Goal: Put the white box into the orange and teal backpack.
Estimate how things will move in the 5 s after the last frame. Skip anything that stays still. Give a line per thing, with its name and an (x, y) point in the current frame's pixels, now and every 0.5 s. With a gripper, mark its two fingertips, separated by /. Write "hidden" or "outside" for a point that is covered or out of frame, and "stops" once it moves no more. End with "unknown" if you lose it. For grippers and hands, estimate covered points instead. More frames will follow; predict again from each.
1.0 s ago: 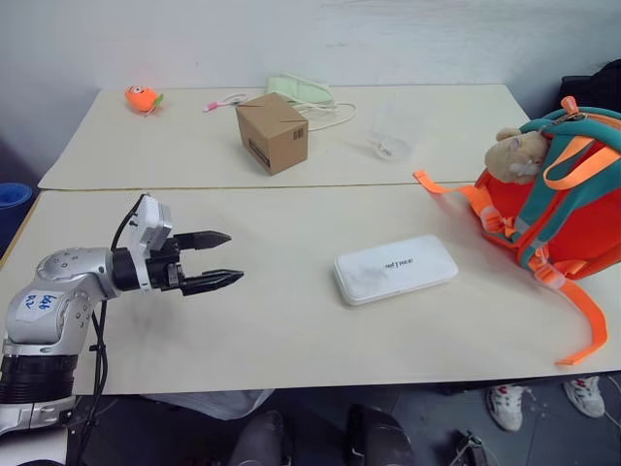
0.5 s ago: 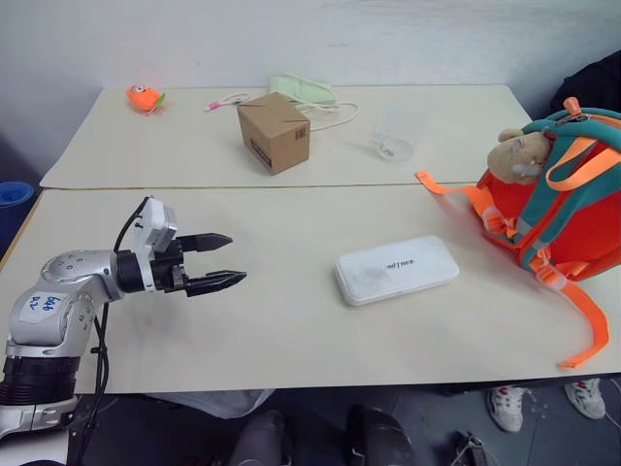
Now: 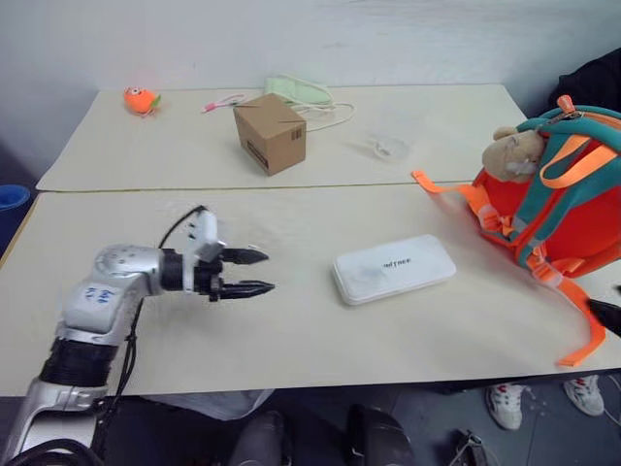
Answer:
white flat box: (396, 270) (396, 270) (392, 269) (387, 269) (383, 265) (372, 256) (355, 237) (337, 216) (315, 194) (310, 131) (367, 150)
orange and teal backpack: (561, 197) (561, 197) (561, 197) (561, 197) (561, 197) (561, 197) (561, 197) (561, 197) (559, 195) (540, 208) (506, 252)
beige plush hamster keychain: (516, 156) (516, 156) (516, 156) (516, 156) (516, 156) (516, 156) (516, 156) (516, 156) (514, 152) (465, 180) (430, 240)
left gripper: (269, 257)/(275, 286) (330, 289)/(334, 294) (330, 265)/(333, 269) (303, 260)/(313, 277) (340, 271)/(347, 270) (347, 267)/(353, 257) (323, 248)/(327, 238) (304, 231)/(307, 222) (283, 213)/(286, 202) (275, 165)/(277, 152) (310, 182)/(315, 170)
right gripper: (586, 302)/(615, 287) (470, 252)/(474, 249) (448, 268)/(451, 264) (451, 273)/(455, 270) (438, 274)/(442, 271) (452, 281)/(465, 276) (499, 294)/(535, 287) (511, 240)/(526, 235) (499, 200)/(507, 196) (446, 234)/(461, 230) (463, 319)/(472, 314)

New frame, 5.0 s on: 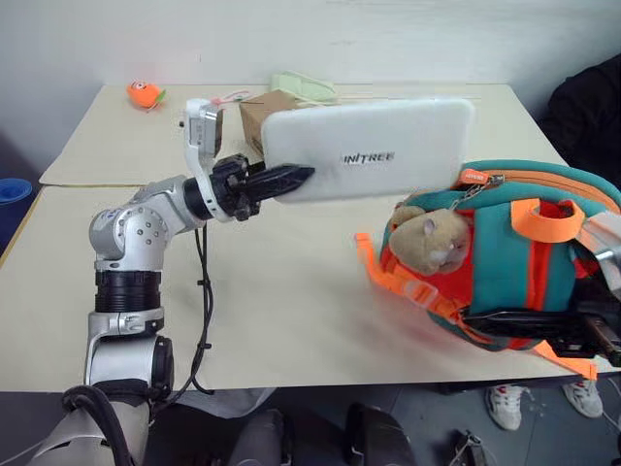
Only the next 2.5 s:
orange and teal backpack: (506, 252) (503, 251) (498, 248) (493, 246) (503, 249) (501, 252)
beige plush hamster keychain: (430, 240) (431, 243) (429, 244) (426, 245) (431, 229) (401, 215)
left gripper: (310, 182)/(315, 170) (338, 190)/(344, 195) (367, 195)/(375, 221) (397, 199)/(406, 247) (434, 199)/(444, 253) (409, 195)/(414, 221)
right gripper: (463, 319)/(472, 314) (463, 312)/(470, 307) (455, 302)/(462, 297) (447, 292)/(454, 287) (442, 296)/(449, 291) (448, 303)/(455, 298)

